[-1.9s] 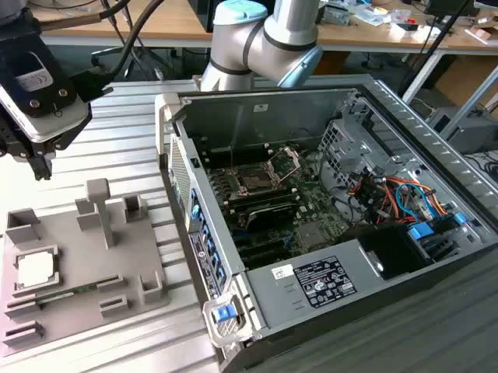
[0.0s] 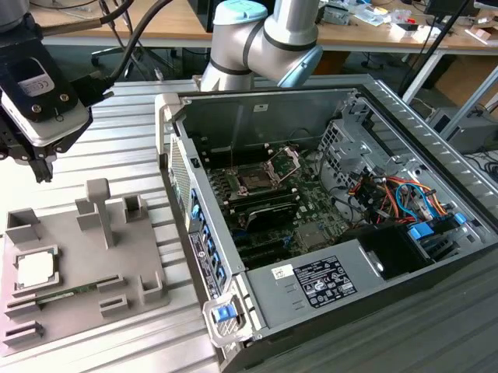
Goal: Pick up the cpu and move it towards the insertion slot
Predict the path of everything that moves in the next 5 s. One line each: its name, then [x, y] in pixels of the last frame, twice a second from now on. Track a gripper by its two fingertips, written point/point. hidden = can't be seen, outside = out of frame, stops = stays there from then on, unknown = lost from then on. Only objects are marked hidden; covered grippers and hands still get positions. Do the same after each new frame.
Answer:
black robot gripper: [40, 181]/[48, 180] [40, 182]/[49, 181] [40, 183]/[49, 182] [41, 184]/[49, 183] [41, 185]/[50, 184] [42, 186]/[50, 185] [42, 187]/[51, 186] [43, 188]/[51, 187] stops

